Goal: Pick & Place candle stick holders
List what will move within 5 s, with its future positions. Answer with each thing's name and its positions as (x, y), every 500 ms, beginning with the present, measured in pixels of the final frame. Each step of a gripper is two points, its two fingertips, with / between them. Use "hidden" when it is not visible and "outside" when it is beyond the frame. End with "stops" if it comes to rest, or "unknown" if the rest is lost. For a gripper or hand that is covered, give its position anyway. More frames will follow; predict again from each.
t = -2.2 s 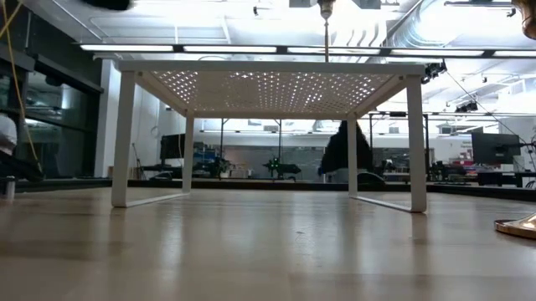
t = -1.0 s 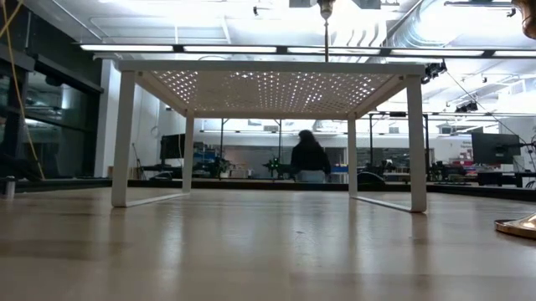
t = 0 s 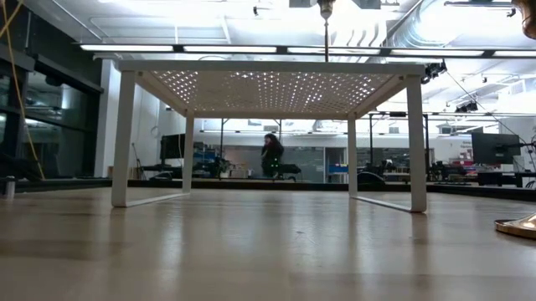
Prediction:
brass candlestick holder: hidden hidden hidden hidden hidden (338, 0) (349, 4) (356, 13) (322, 26) (301, 33) (295, 38)
robot's right gripper: outside outside outside outside outside outside outside outside (315, 4)/(315, 4) (296, 25)/(296, 25) (292, 34)/(292, 34)

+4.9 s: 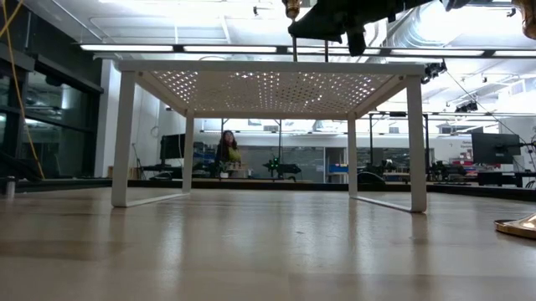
robot's right gripper: (291, 33)/(292, 33) (292, 35)/(293, 35) (291, 36)/(296, 41) (305, 24)/(311, 34) (333, 13)/(336, 25) (398, 6)/(389, 22) (514, 44)/(486, 61) outside outside outside outside/(531, 100)

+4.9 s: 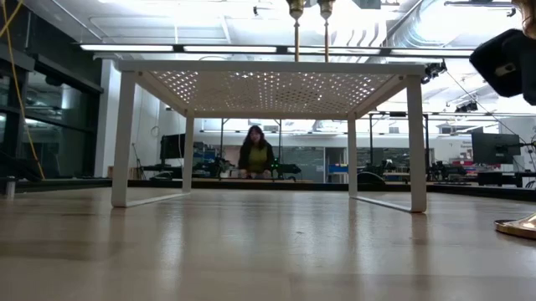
brass candlestick holder: (533, 127) (533, 127) (533, 117) (534, 106) (534, 96) (458, 28) (367, 21) (344, 35) (341, 39) stops
robot's right gripper: outside/(532, 97) outside/(510, 97) outside/(531, 95) outside outside outside outside (341, 21)/(341, 21) (337, 32)/(337, 32) (340, 31)/(341, 35) (349, 13)/(351, 22)

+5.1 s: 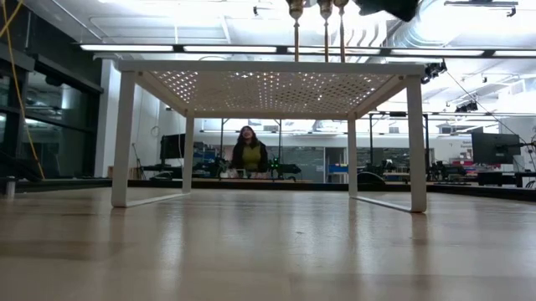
robot's left gripper: outside (106, 1)/outside (103, 52)/(107, 17) outside outside outside (113, 13)/outside (127, 26)/outside (132, 37)/outside (132, 35)/outside (143, 70)/(127, 31)
robot's right gripper: (358, 6)/(359, 16) outside outside/(403, 6) (410, 1)/(406, 16) (410, 1)/(406, 16) outside/(407, 14) outside outside/(411, 15) (429, 31)/(422, 44) (433, 57)/(426, 67) (430, 62)/(423, 70)

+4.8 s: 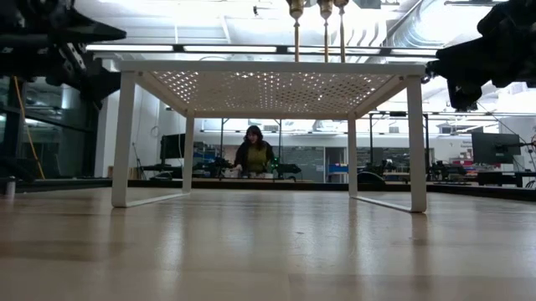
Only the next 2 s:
robot's left gripper: (141, 74)/(124, 34) (143, 61)/(124, 30) (141, 79)/(123, 52) stops

